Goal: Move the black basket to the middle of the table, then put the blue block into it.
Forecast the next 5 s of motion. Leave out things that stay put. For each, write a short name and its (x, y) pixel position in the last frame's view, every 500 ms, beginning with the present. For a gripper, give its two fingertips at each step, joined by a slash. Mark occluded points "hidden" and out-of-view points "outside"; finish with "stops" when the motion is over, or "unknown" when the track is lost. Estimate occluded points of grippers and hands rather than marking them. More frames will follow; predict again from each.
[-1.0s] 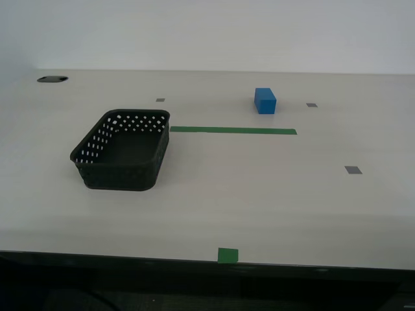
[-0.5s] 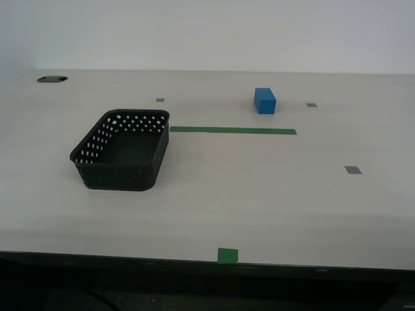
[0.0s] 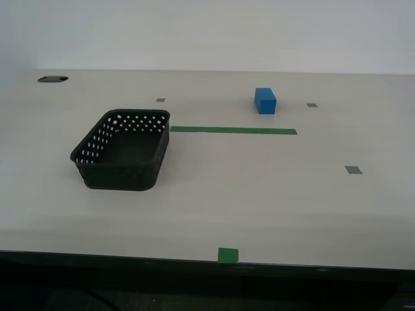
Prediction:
black perforated basket: (122, 150) (122, 150) (122, 150) (122, 150) (122, 150) (122, 150) (122, 150) (123, 150) (124, 150) (148, 148) (211, 91)
robot's left gripper: outside outside outside outside outside (57, 72)/(58, 72) (82, 131)/(103, 129) (93, 135)/(114, 137) (106, 139)/(107, 139) (141, 136)/(141, 136) (193, 76)/(193, 76)

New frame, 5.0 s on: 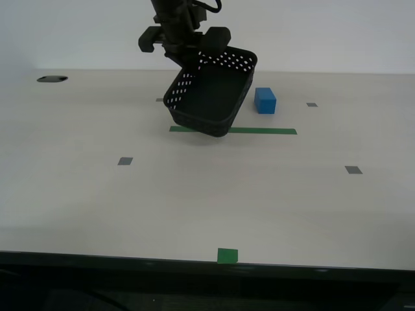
black perforated basket: (211, 91) (221, 97) (223, 108) (224, 119) stops
blue block: (265, 101) (265, 101) (265, 101) (265, 101) (265, 101) (265, 101) (266, 92) (268, 68) (270, 43) (243, 67) (228, 93)
robot's left gripper: (193, 76)/(193, 76) (203, 84)/(203, 84) (204, 93)/(211, 94) (178, 24)/(186, 26) (139, 0)/(139, 0) (128, 1)/(128, 1) (131, 1)/(131, 1) (131, 1)/(131, 1) outside outside outside
robot's right gripper: outside outside outside (336, 21)/(336, 22) (263, 39)/(277, 42) (254, 89)/(272, 90) (254, 98)/(270, 99) (255, 86)/(267, 87) (259, 38)/(273, 39) (226, 53)/(239, 54) (215, 79)/(228, 80)

